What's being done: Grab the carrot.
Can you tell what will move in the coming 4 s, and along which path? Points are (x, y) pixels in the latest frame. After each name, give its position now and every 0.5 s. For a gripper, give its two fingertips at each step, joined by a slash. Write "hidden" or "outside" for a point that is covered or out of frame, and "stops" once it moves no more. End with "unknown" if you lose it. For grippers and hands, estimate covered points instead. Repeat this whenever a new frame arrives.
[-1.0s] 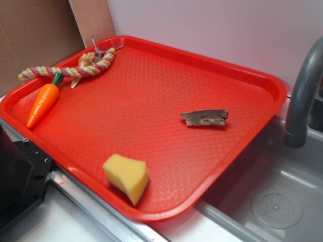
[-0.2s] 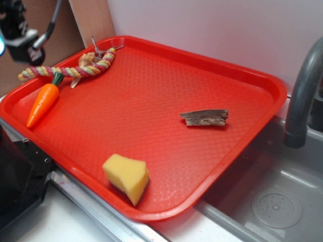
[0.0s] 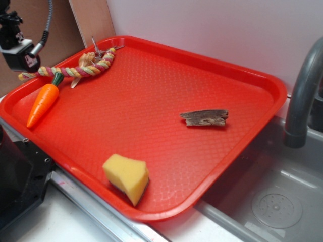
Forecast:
orange toy carrot: (44, 100) (44, 100) (44, 100) (44, 100) (45, 101) (51, 95) (71, 67) (78, 50) (76, 47)
robot's right gripper: outside/(33, 70) outside/(33, 70) (25, 86)/(59, 87) (32, 107)/(65, 108) (37, 107)/(65, 110) (54, 89)/(76, 96) (83, 66)/(103, 77) (89, 47)/(109, 57) (84, 41)/(106, 51)

